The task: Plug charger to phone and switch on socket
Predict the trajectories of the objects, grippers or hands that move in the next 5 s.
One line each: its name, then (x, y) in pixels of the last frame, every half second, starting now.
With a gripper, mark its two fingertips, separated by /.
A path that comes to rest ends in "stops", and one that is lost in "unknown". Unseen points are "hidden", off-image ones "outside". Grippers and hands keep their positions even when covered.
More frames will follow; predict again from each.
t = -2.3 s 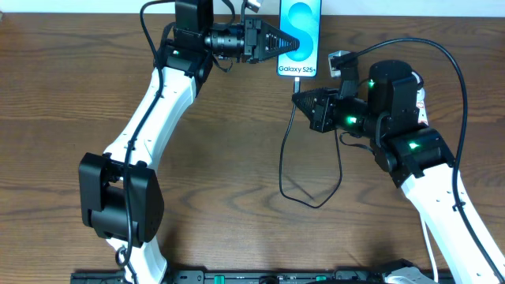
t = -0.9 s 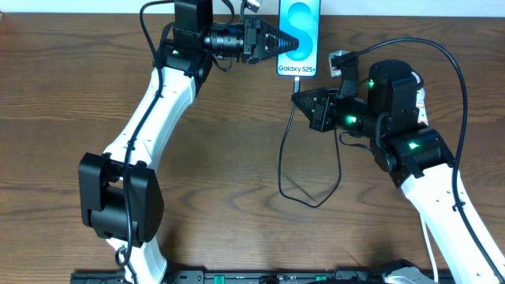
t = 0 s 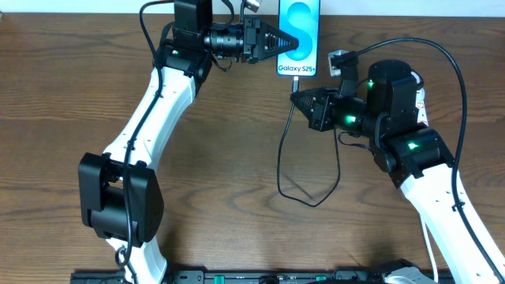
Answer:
blue-screen smartphone: (299, 35) (299, 35) (299, 35) (299, 35) (299, 35) (299, 35) (300, 36) (301, 38) (299, 44) (285, 75) (283, 107)
black charging cable: (336, 142) (336, 142) (336, 142) (336, 142) (336, 142) (336, 142) (336, 142) (335, 142) (334, 143) (335, 150) (342, 158)
robot's left gripper: (298, 45)/(298, 45) (298, 45)/(298, 45) (298, 45)/(298, 45) (298, 45)/(299, 45) (298, 46)/(299, 45) (298, 46)/(299, 45) (298, 45)/(298, 45) (296, 44)/(297, 44) (299, 54)/(299, 54) (285, 85)/(285, 85) (281, 118)/(281, 118)
robot's right gripper: (293, 96)/(293, 96) (293, 96)/(293, 96) (293, 96)/(293, 96) (293, 96)/(293, 96) (292, 95)/(292, 95) (294, 95)/(294, 95) (294, 92)/(294, 92) (291, 89)/(294, 89) (285, 96)/(310, 95) (309, 111)/(340, 118) (318, 119)/(352, 127)

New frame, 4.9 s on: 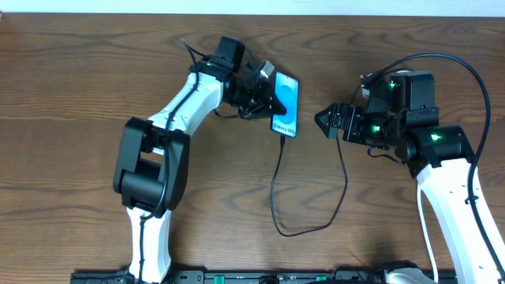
blue-screen smartphone: (285, 105) (277, 113) (273, 120) (275, 122) (274, 124) stops
black charging cable: (342, 158) (344, 161) (345, 164) (347, 165) stops
robot's left gripper: (284, 114)/(285, 113) (272, 125)/(272, 125) (277, 130)/(278, 130) (276, 130)/(277, 130) (269, 133)/(278, 131) (258, 138)/(279, 135) (232, 125)/(262, 124) (202, 85)/(238, 85) stops
robot's right gripper: (317, 118)/(350, 125) (318, 121)/(352, 129) (317, 123)/(351, 131) (317, 123)/(351, 131) (317, 124)/(351, 132) (320, 126)/(355, 134) (340, 127)/(376, 140) (410, 89)/(448, 112) (434, 93)/(465, 120) (436, 103)/(463, 131) (425, 100)/(447, 128)

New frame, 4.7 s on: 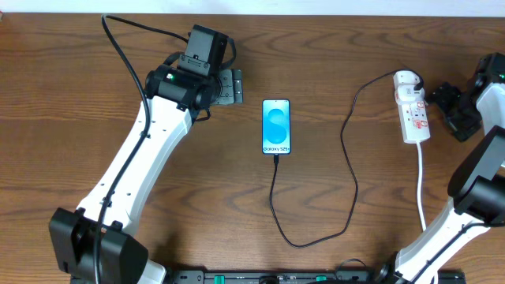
robot's right gripper: (427, 103)/(451, 130) (424, 100)/(447, 128) (424, 103)/(447, 131) (423, 106)/(446, 133) (423, 105)/(445, 133) (421, 102)/(441, 130) (420, 103)/(441, 131) (418, 105)/(438, 133) (420, 114)/(440, 144) (438, 104)/(466, 137) (414, 139)/(450, 166)

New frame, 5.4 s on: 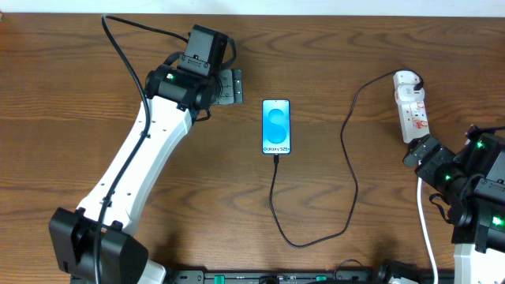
robot's left gripper: (201, 85)/(237, 85) (200, 85)/(237, 84) (200, 85)/(237, 84) (200, 85)/(237, 84) (200, 85)/(237, 85) (200, 85)/(237, 85) (200, 85)/(237, 84) (200, 85)/(237, 85) (200, 85)/(237, 84) (198, 91)/(234, 90) (187, 112)/(224, 113)
robot's right gripper: (413, 142)/(449, 169) (414, 143)/(450, 171) (390, 147)/(433, 155) (374, 157)/(422, 152) (374, 156)/(422, 156) (367, 160)/(412, 160) stops

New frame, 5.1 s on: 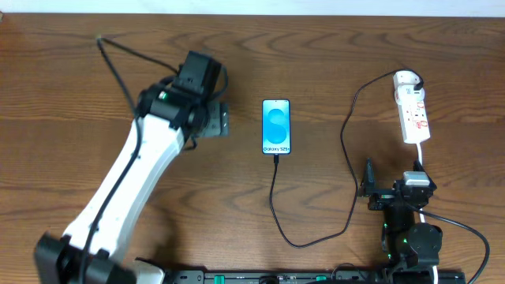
robot's left gripper: (183, 120)/(219, 121) (154, 135)/(192, 132) (166, 129)/(202, 132) (156, 155)/(195, 158) (154, 159)/(193, 166) (148, 155)/(190, 163) (147, 152)/(189, 161) (140, 153)/(183, 159) (137, 159)/(179, 162) stops

